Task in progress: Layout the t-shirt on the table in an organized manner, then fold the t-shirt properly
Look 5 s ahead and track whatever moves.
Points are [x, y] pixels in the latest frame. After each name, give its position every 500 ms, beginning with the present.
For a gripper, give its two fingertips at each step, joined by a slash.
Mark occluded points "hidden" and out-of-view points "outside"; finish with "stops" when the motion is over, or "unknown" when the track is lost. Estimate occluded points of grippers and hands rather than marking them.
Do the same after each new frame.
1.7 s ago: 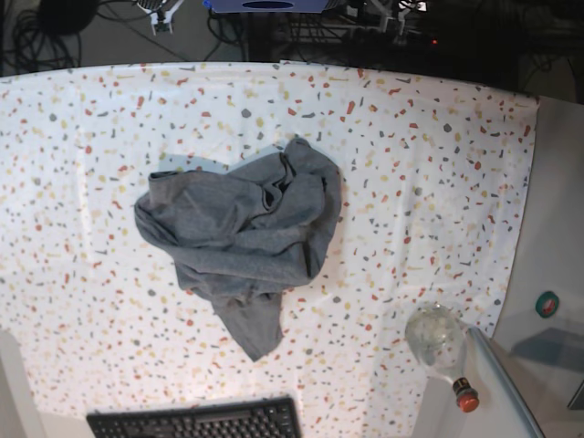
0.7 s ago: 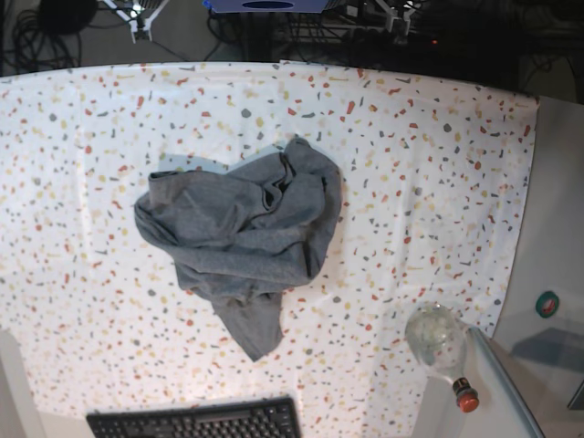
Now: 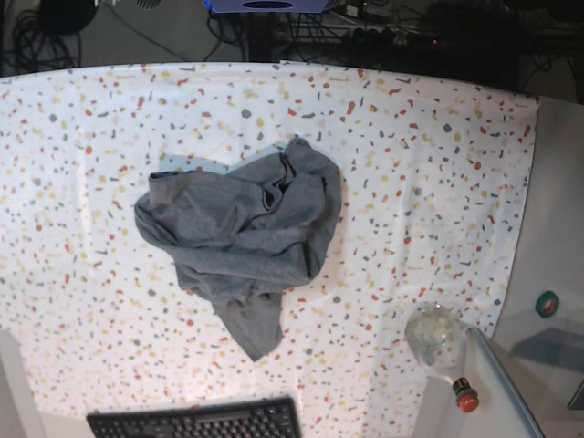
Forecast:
grey t-shirt: [245, 236] [245, 236] [245, 236] [245, 236] [240, 234] [229, 227] [218, 218] [212, 214] stops
robot's left gripper: outside [484, 58]/[484, 58] [457, 129]/[423, 131] [385, 150]/[364, 150] [388, 157]/[367, 157] [387, 148]/[366, 148] [360, 148]/[339, 146] [458, 163]/[438, 165] [478, 146]/[459, 148] [478, 147]/[459, 148] [495, 155]/[476, 157]
robot's right gripper: outside [85, 97]/[84, 97] [142, 204]/[109, 196] [143, 215]/[120, 193] [154, 199]/[153, 198] [72, 200]/[71, 199] [61, 151]/[60, 150] [124, 216]/[107, 203] [137, 201]/[124, 185] [110, 212]/[109, 212] [223, 185]/[208, 183]

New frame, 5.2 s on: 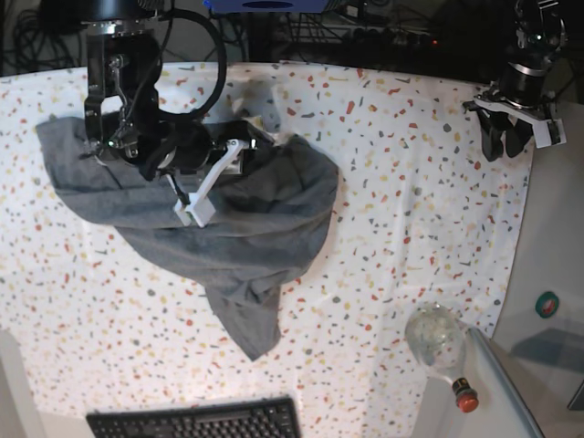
grey t-shirt: [209, 214] [209, 214] [206, 214] [184, 215] [165, 214] [144, 219] [134, 223] stops
robot's left gripper: [508, 153]/[490, 156] [511, 151]/[492, 154] [508, 152]/[490, 155] [465, 160]/[445, 159] [380, 196]/[360, 190] [381, 223]/[360, 218] [521, 167]/[502, 169] [505, 170]/[486, 171] stops
robot's right gripper: [260, 167]/[238, 166] [259, 185]/[237, 179] [246, 196]/[245, 196] [84, 194]/[83, 193] [42, 186]/[42, 186] outside outside [161, 158]/[143, 178] [178, 142]/[159, 166] [146, 173]/[145, 174] [196, 212]/[195, 213]

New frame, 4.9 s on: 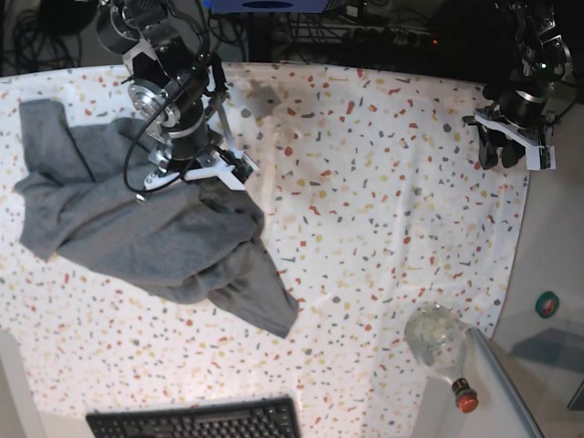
grey t-shirt: [149, 218] [95, 239] [80, 234] [84, 232] [122, 216] [146, 206] [170, 219] [204, 237] [210, 245] stops
robot's left gripper: [503, 163]/[485, 164] [501, 163]/[483, 165] [454, 164]/[436, 163] [399, 182]/[399, 182] [507, 196]/[506, 196] [358, 195]/[358, 195] [254, 197]/[254, 197] [329, 315]/[329, 315] [356, 272]/[354, 272] [370, 152]/[344, 154] [364, 136]/[340, 141]
robot's right gripper: [193, 179]/[192, 181] [5, 383]/[3, 384] [14, 295]/outside [108, 187]/[107, 187] [253, 198]/[253, 199] [26, 271]/[26, 271] outside [17, 178]/[17, 178] [2, 183]/outside [20, 186]/outside [17, 183]/outside

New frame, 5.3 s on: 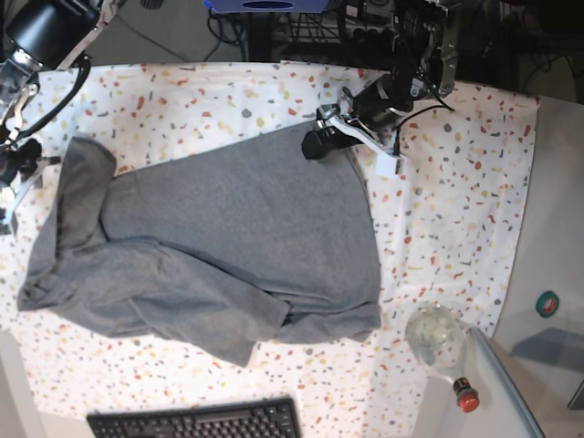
grey t-shirt: [210, 245] [210, 245] [210, 245] [211, 245] [202, 244] [188, 340] [155, 384] [151, 320] [175, 241] [188, 230] [201, 224]
robot's left gripper: [329, 146]/[311, 150] [321, 144]/[320, 144] [322, 143]/[321, 143] [326, 142]/[326, 142] [368, 159]/[367, 159] [349, 347]/[348, 347] outside [356, 223]/[355, 223] [379, 157]/[379, 157] [391, 129]/[391, 130] [413, 125]/[394, 131]
robot's right gripper: [34, 189]/[11, 190] [51, 240]/[28, 242] [75, 237]/[53, 239] [54, 229]/[54, 229] [19, 178]/[19, 178] [0, 325]/[0, 325] outside outside outside [1, 143]/[1, 143] outside

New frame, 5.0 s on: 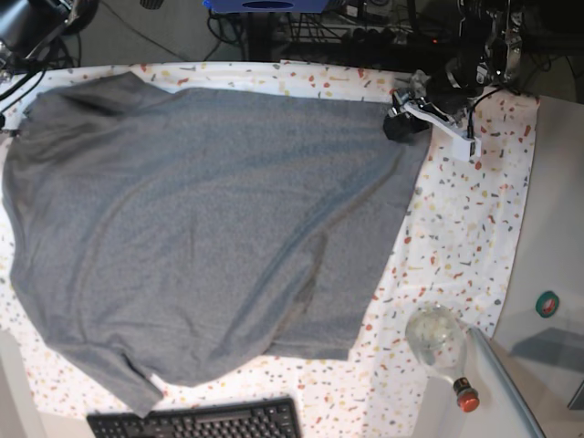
grey t-shirt: [201, 224] [201, 224] [202, 224] [212, 225] [234, 226] stops
robot's left gripper: [413, 125]/[394, 131] [435, 210]/[423, 214] [352, 307]/[352, 307] [404, 280]/[404, 280] [404, 298]/[404, 298] [450, 210]/[450, 210] [478, 115]/[457, 126] [469, 107]/[450, 122] [434, 111]/[431, 113] [436, 117]/[436, 117] [437, 117]/[436, 117]
robot's right gripper: outside [20, 196]/[16, 197] [37, 223]/[37, 223] [26, 188]/[26, 188] [13, 209]/[12, 209] [8, 169]/[8, 169] [20, 165]/outside [19, 164]/outside [19, 152]/[4, 142] [27, 138]/[14, 127] [31, 171]/[30, 171]

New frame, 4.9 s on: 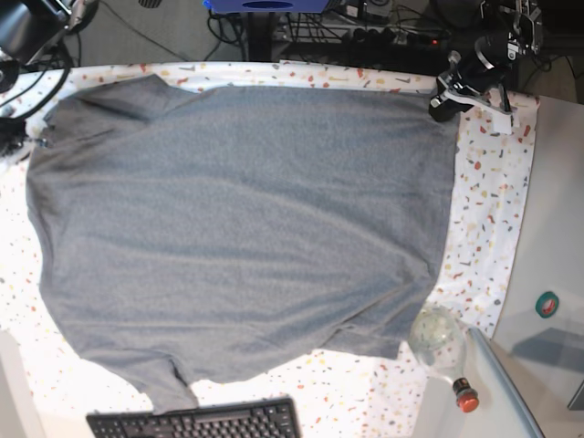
grey t-shirt: [234, 226] [234, 229] [230, 257] [230, 257] [230, 255] [230, 249] [229, 231] [229, 220] [229, 229] [228, 254] [228, 256]
robot's left gripper: [437, 116]/[436, 117] [439, 141]/[438, 141] [434, 208]/[433, 209] [435, 188]/[434, 189] [436, 188]/[435, 188] [436, 185]/[435, 186] [438, 155]/[437, 155] [464, 117]/[463, 117] [458, 125]/[457, 125] [445, 190]/[444, 190] [435, 210]/[434, 210]
robot's right gripper: [24, 154]/[24, 154] [68, 180]/[68, 180] [88, 265]/[87, 265] [33, 252]/[28, 251] [68, 190]/[51, 181] [84, 182]/[77, 179] [54, 146]/[53, 146] [38, 125]/[38, 125] [42, 135]/[41, 135] [45, 207]/[45, 207] [60, 231]/[60, 231]

